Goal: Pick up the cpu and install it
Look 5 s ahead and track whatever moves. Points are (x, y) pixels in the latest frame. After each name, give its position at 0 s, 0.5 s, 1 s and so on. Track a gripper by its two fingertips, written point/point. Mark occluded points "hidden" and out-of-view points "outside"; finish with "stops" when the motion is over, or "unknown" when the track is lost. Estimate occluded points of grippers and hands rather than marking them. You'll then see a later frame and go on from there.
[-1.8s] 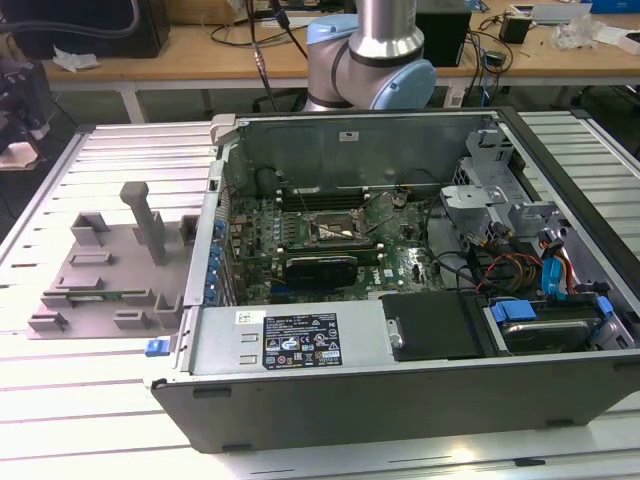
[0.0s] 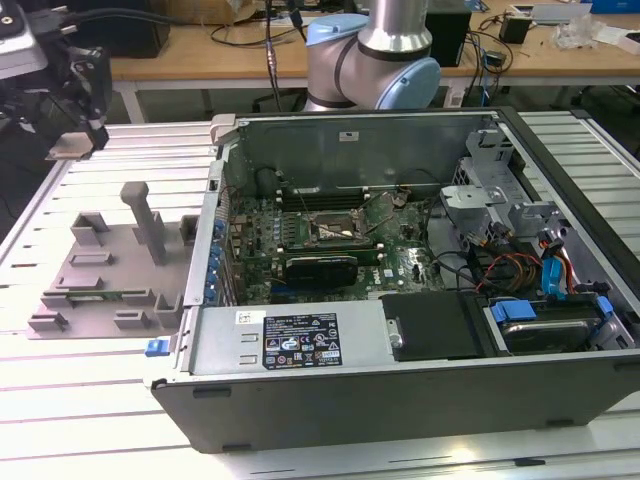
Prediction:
square silver CPU: (71, 146) (87, 145) (108, 145) (130, 144) (146, 143) (165, 141) (189, 140) (211, 139) (233, 139) (254, 138) (276, 141)
gripper: (98, 153)/(57, 155) (117, 153)/(76, 154) (134, 152)/(94, 153) (157, 151)/(117, 152) (173, 150)/(132, 152) (191, 150)/(151, 151) (212, 149)/(172, 150) (238, 148)/(198, 149) (262, 147)/(222, 148) (280, 146)/(240, 147) (300, 146)/(261, 146)

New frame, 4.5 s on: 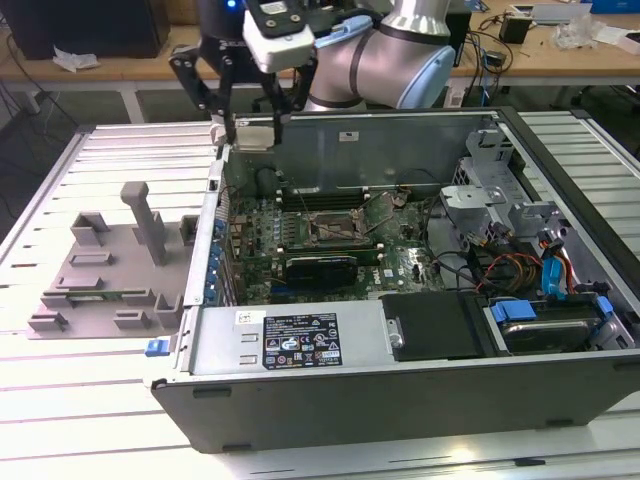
square silver CPU: (254, 138) (276, 141) (294, 145) (299, 149) (304, 153) (309, 157) (316, 162) (322, 168) (327, 172) (329, 175) (330, 178)
gripper: (280, 146)/(240, 147) (300, 146)/(261, 146) (317, 154)/(278, 154) (320, 159)/(282, 160) (322, 160)/(285, 161) (330, 164)/(293, 165) (340, 165)/(303, 167) (344, 171)/(308, 173) (344, 177)/(309, 180) (345, 179)/(311, 182) (347, 182)/(314, 186)

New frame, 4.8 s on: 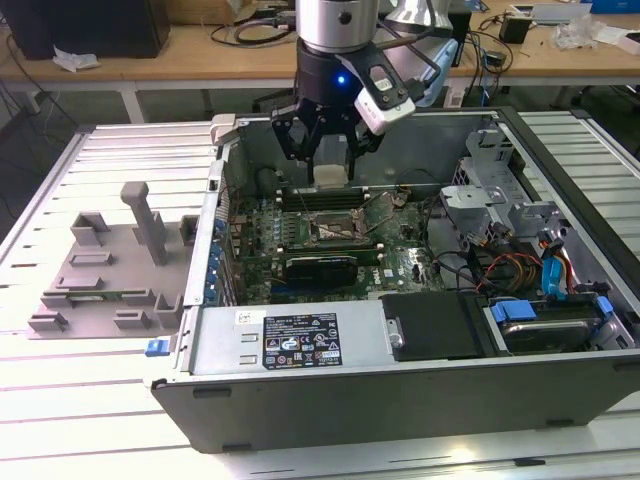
square silver CPU: (330, 177) (331, 180) (332, 183) (331, 187) (331, 191) (333, 194) (334, 197) stops
gripper: (346, 180)/(313, 183) (348, 184)/(315, 187) (349, 188)/(316, 191) (348, 193)/(316, 195) (348, 196)/(316, 198) (349, 197)/(317, 200) (349, 200)/(319, 203) stops

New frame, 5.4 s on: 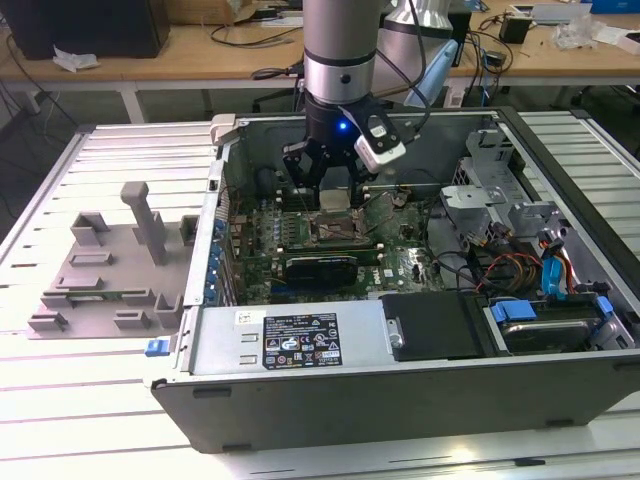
gripper: (349, 203)/(319, 206) (350, 204)/(320, 205) (351, 206)/(321, 204) (352, 208)/(322, 203) (352, 209)/(323, 203) (352, 210)/(324, 202) (352, 212)/(326, 201) (352, 213)/(327, 201) (352, 215)/(329, 200) stops

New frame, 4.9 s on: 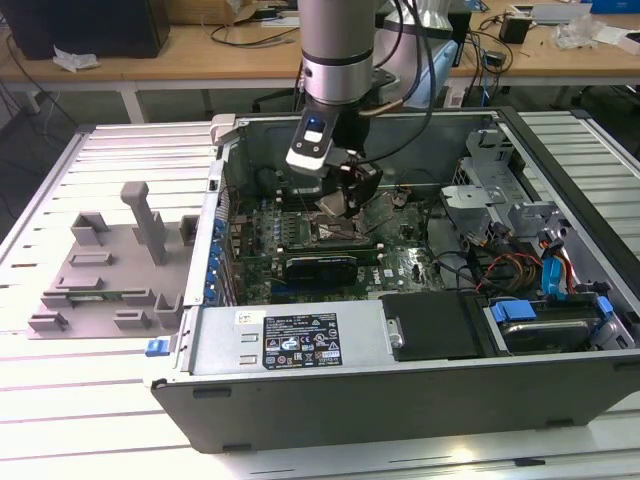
gripper: (350, 217)/(332, 200) (349, 218)/(334, 200) (348, 219)/(335, 200) (347, 220)/(336, 200) (346, 221)/(338, 201) (344, 222)/(339, 201) (344, 223)/(340, 202) (344, 223)/(340, 203) (343, 223)/(339, 203) (342, 225)/(338, 204) (342, 230)/(338, 210)

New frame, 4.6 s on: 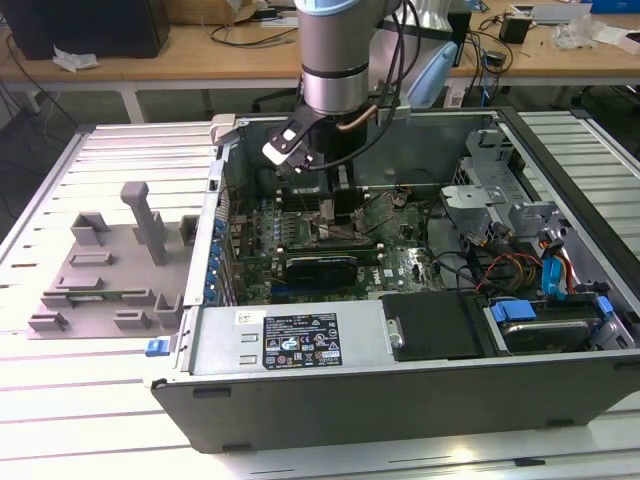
square silver CPU: (336, 210) (336, 214) (336, 217) (335, 219) (334, 221) stops
gripper: (342, 226)/(338, 205) (342, 230)/(338, 211) (342, 233)/(338, 213) (341, 232)/(337, 213) (340, 235)/(336, 216) (338, 238)/(335, 219) stops

